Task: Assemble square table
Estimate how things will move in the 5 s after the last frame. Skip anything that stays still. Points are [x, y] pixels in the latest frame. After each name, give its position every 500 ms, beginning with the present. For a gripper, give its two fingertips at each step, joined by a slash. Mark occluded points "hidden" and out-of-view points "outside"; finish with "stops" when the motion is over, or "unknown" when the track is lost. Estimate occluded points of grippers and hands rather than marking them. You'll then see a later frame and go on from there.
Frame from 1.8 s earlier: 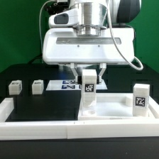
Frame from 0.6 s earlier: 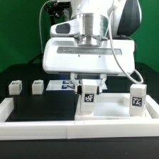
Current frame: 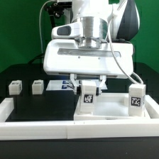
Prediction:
white table leg with tags: [88, 100] [87, 100] [87, 100] [87, 100] [87, 100] [87, 100] [85, 99] [88, 100] [94, 100] stops
white table leg with tags: [137, 102] [137, 102] [137, 102] [137, 102] [137, 102] [137, 102] [136, 102] [139, 99] [140, 96] stops
gripper: [80, 95]/[93, 96] [73, 94]/[101, 96] [71, 88]/[101, 89] [72, 88]/[102, 88] [69, 92]/[98, 91] [75, 92]/[93, 92] [77, 92]/[91, 92] [81, 92]/[94, 93] [89, 92]/[98, 94] [86, 91]/[102, 95] [80, 91]/[107, 94]

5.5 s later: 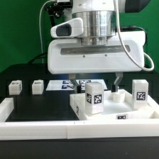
gripper: [81, 93]/[111, 92] [79, 94]/[107, 92] [87, 93]/[100, 92] [87, 93]/[100, 93] [88, 93]/[99, 94] [90, 93]/[98, 95] [85, 92]/[103, 96] [83, 93]/[112, 95] [83, 95]/[112, 93] [80, 96]/[107, 93] [88, 95]/[100, 94]

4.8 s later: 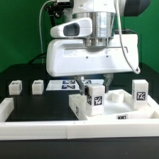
gripper: [86, 95]/[102, 93] [87, 95]/[100, 94] [87, 95]/[100, 95] [90, 94]/[101, 95] [94, 94]/[101, 96] [88, 92]/[111, 96] [85, 93]/[114, 94] [82, 95]/[111, 93] [81, 95]/[107, 92] [88, 95]/[99, 93] [87, 94]/[100, 94]

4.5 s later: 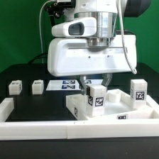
white table leg with tags: [96, 102] [94, 103] stops
gripper: [88, 95]/[99, 93] [87, 94]/[100, 94] [86, 94]/[100, 95] [89, 94]/[100, 95] [92, 93]/[100, 95] [92, 93]/[100, 95] [84, 93]/[111, 95] [81, 94]/[110, 93] [78, 95]/[106, 92] [80, 95]/[102, 93] [85, 94]/[98, 93]

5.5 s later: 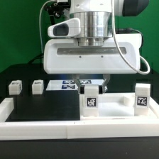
gripper: [85, 94]/[98, 94] [86, 94]/[99, 95] [86, 92]/[98, 95] [81, 91]/[103, 96] [85, 87]/[111, 91] [87, 87]/[112, 91] [95, 85]/[112, 90] [97, 86]/[114, 90] [103, 85]/[111, 91] [102, 89]/[108, 94] [104, 92]/[108, 97]

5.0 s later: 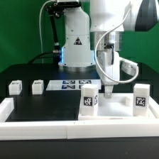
white table leg with tags: [89, 102] [89, 102] [92, 102] [94, 103] [94, 103] [97, 103] [104, 100] [114, 95] [124, 91] [125, 86] [122, 83]
white square tabletop: [116, 109] [116, 109] [117, 109] [118, 110] [114, 108] [107, 106] [104, 104] [103, 101] [102, 98] [96, 95] [92, 97]
white table leg with tags: [141, 102] [141, 102] [143, 101] [145, 101] [143, 99] [138, 95] [131, 90] [124, 86] [116, 81] [104, 77] [91, 77]
gripper: [104, 92]/[108, 97] [104, 95]/[108, 101] [101, 98]/[101, 99] [101, 98]/[101, 99] [94, 98]/[95, 98] [86, 98]/[86, 98] [71, 97]/[73, 98] [70, 97]/[72, 98] [70, 98]/[73, 98] [70, 98]/[73, 98] [77, 100]/[79, 100]

